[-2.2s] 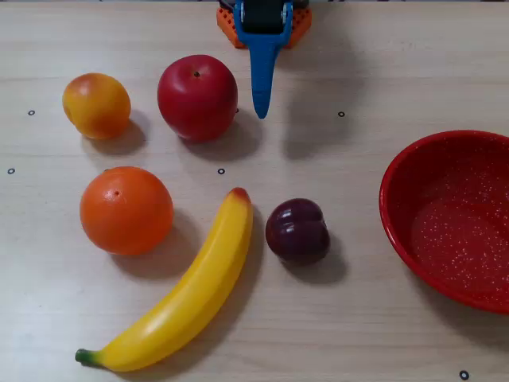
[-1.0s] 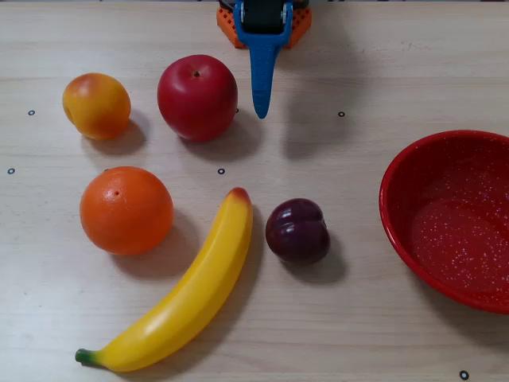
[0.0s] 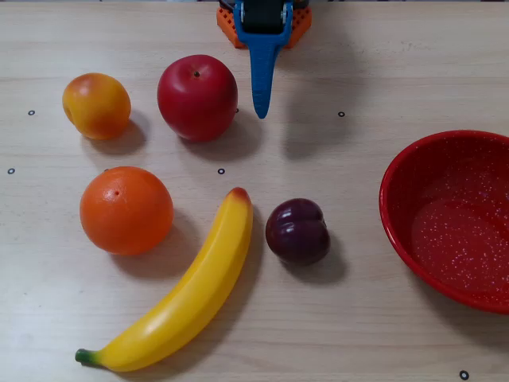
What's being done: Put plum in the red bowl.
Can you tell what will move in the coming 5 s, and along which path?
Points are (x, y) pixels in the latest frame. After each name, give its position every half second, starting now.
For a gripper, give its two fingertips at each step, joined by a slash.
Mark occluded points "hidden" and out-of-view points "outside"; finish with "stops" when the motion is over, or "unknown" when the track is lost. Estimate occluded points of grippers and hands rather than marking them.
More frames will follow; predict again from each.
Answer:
blue robot gripper: (261, 114)/(262, 118) (261, 114)/(262, 118) (261, 114)/(262, 118) (263, 74)/(264, 77) (266, 51)/(268, 53) (271, 38)/(274, 40) (269, 67)/(283, 88) (266, 106)/(292, 151) (264, 142)/(301, 208) (270, 166)/(309, 239) (273, 172)/(320, 245)

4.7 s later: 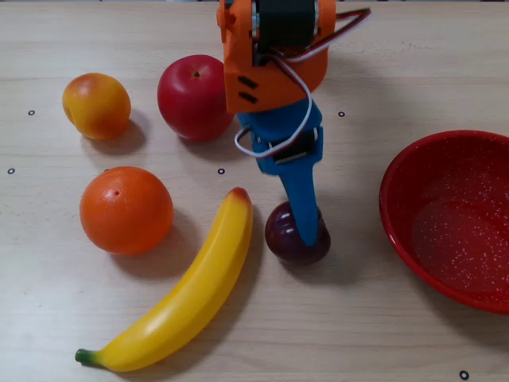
dark purple plum: (298, 233) (297, 232) (289, 247) (289, 251) (287, 252) (288, 253) (290, 252) (293, 251) (295, 251) (297, 254) (293, 256)
blue robot gripper: (270, 170)/(310, 245) (275, 174)/(326, 244) (281, 184)/(337, 251) (284, 212)/(344, 275) (286, 224)/(347, 286) (286, 232)/(346, 292) (284, 236)/(343, 295) (283, 240)/(341, 298) (281, 244)/(338, 302) (280, 245)/(338, 302) (280, 245)/(333, 299)

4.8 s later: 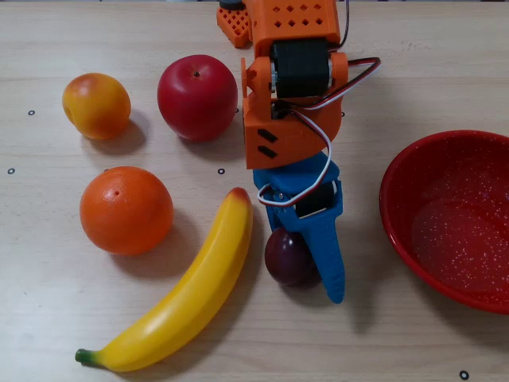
dark purple plum: (298, 255) (285, 257) (282, 257) (285, 260) (291, 266) (290, 259) (286, 257) (282, 258) (280, 252) (268, 224) (256, 196)
blue robot gripper: (280, 245)/(338, 302) (279, 245)/(325, 294) (279, 245)/(326, 295) (277, 248)/(329, 303) (266, 254)/(308, 314) (262, 254)/(305, 314) (262, 252)/(314, 309) (262, 251)/(316, 304) (260, 246)/(307, 295) (250, 223)/(293, 268) (240, 199)/(280, 240)

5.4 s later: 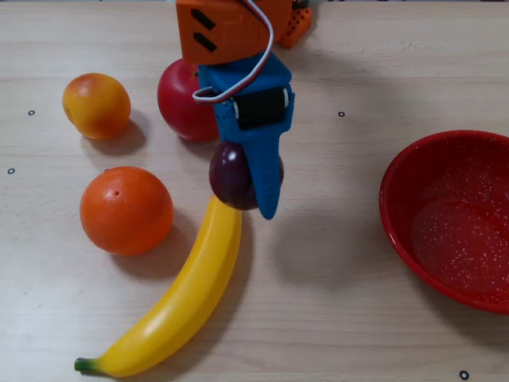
dark purple plum: (247, 174) (333, 136) (420, 99) (483, 96) (499, 140) (501, 178) (503, 216) (506, 228) stops
blue robot gripper: (231, 181)/(269, 219) (310, 148)/(361, 167) (388, 115)/(454, 114) (445, 110)/(507, 103) (461, 145)/(507, 147) (464, 173)/(507, 178) (467, 201)/(507, 209) (461, 196)/(507, 205) (429, 160)/(471, 166) (397, 123)/(409, 122) (325, 75)/(332, 74)

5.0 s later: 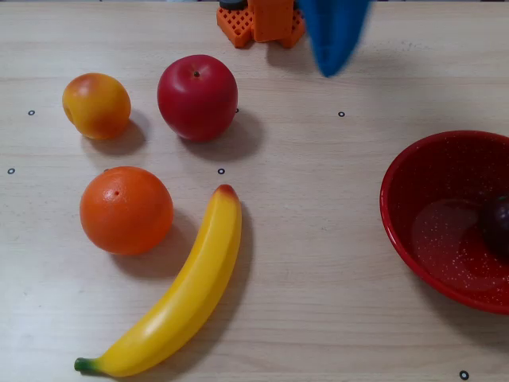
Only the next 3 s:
blue robot gripper: (325, 75)/(332, 74) (285, 43)/(288, 44) (272, 70)/(275, 71) (260, 96)/(262, 99) (262, 102)/(263, 105) (263, 108)/(264, 112) (265, 115)/(266, 119)

